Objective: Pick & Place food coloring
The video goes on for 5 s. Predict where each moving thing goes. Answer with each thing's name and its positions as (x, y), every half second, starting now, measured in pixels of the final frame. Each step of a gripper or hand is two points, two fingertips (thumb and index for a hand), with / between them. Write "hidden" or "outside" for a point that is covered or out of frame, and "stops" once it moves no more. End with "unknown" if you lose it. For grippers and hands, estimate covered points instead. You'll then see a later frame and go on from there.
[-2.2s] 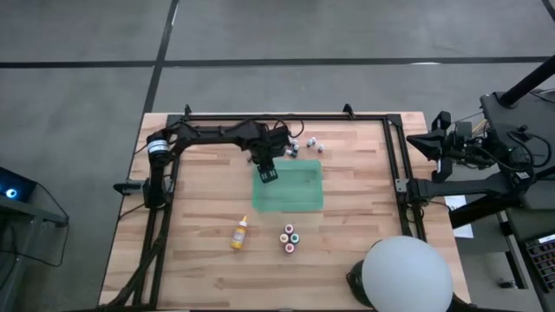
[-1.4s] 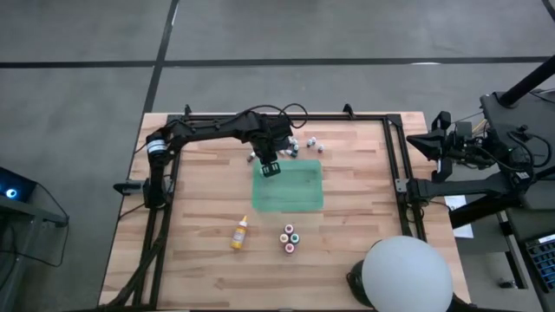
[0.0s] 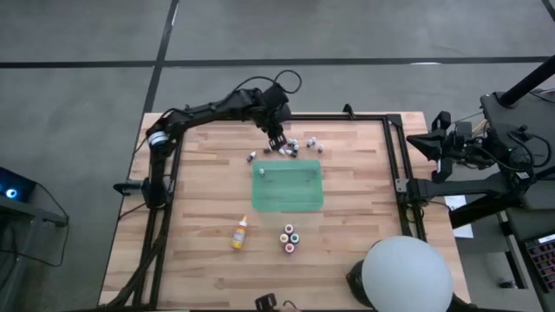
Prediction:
human hand: outside (280, 309)/(284, 301) (276, 305)/(281, 297) (280, 302)/(284, 293) (289, 299)/(292, 291) (296, 296)/(298, 288) (299, 294)/(300, 285) (301, 292)/(301, 283) (304, 291)/(303, 282) (308, 292)/(307, 284) (311, 294)/(311, 286)
robot's left gripper: (281, 132)/(281, 132) (284, 131)/(284, 132) (282, 128)/(285, 134) (284, 122)/(287, 129) (286, 131)/(287, 138) (289, 133)/(290, 140) (287, 127)/(289, 135) (286, 126)/(288, 133) (287, 127)/(290, 134) (286, 130)/(289, 136) (288, 133)/(290, 140)

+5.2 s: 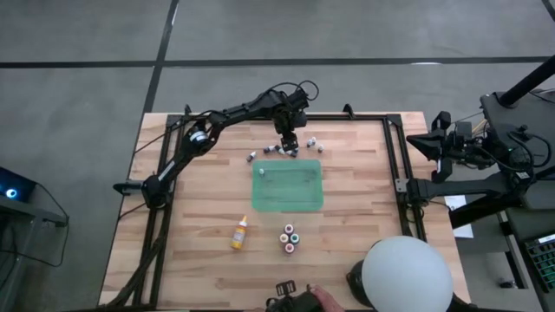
small food coloring bottle with white cap: (290, 142) (290, 142) (290, 142) (290, 142) (290, 142) (290, 142) (290, 142) (288, 139) (285, 137) (283, 143) (282, 153)
robot's left gripper: (288, 134)/(290, 141) (288, 136)/(289, 143) (288, 136)/(290, 143) (288, 137)/(289, 144) (289, 137)/(290, 144) (289, 137)/(290, 141) (289, 138)/(289, 140) (286, 134)/(287, 136) (285, 129)/(286, 131) (285, 140)/(285, 142) (286, 148)/(286, 150)

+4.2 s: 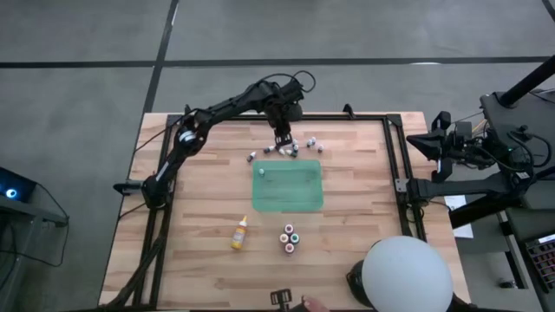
small food coloring bottle with white cap: (284, 137) (282, 147) (279, 155) (273, 162) (270, 167) stops
robot's left gripper: (284, 131)/(285, 133) (286, 146)/(286, 148) (284, 150)/(284, 151) (277, 156)/(277, 158) (274, 161)/(274, 163) (271, 167)/(271, 169) stops

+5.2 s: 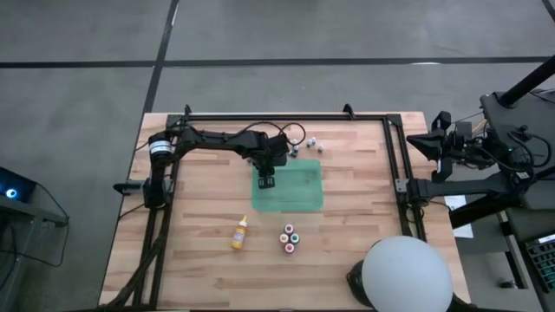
robot's left gripper: (270, 169)/(271, 171) (270, 168)/(271, 172) (270, 168)/(270, 172) (270, 166)/(271, 170) (276, 161)/(277, 165) (280, 160)/(280, 160) (283, 144)/(283, 144) (287, 131)/(287, 131) (289, 137)/(289, 137) (279, 149)/(279, 149) (275, 164)/(275, 164)

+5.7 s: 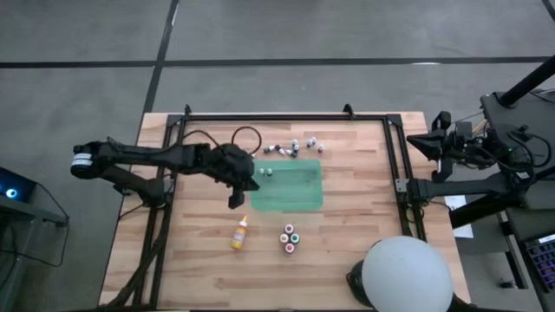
robot's left gripper: (259, 188)/(259, 188) (256, 200)/(256, 200) (255, 206)/(255, 206) (253, 205)/(253, 207) (240, 208)/(243, 213) (242, 212)/(248, 214) (237, 215)/(243, 219) (231, 228)/(238, 231) (228, 233)/(235, 235) (227, 237)/(234, 240) (238, 241)/(245, 244)

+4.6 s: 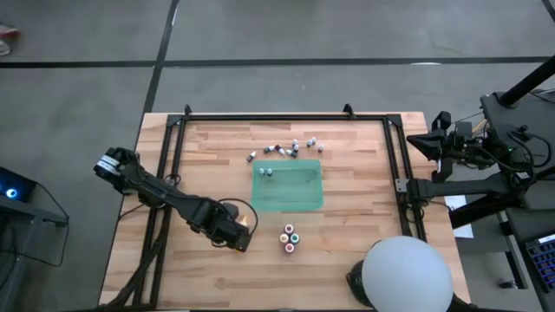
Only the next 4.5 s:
robot's left gripper: (227, 239)/(235, 242) (239, 239)/(245, 243) (240, 237)/(247, 240) (238, 236)/(246, 239) (235, 237)/(248, 242) (237, 241)/(250, 246) (237, 241)/(250, 245) (236, 240)/(246, 243) (237, 240)/(244, 242) (234, 238)/(241, 240)

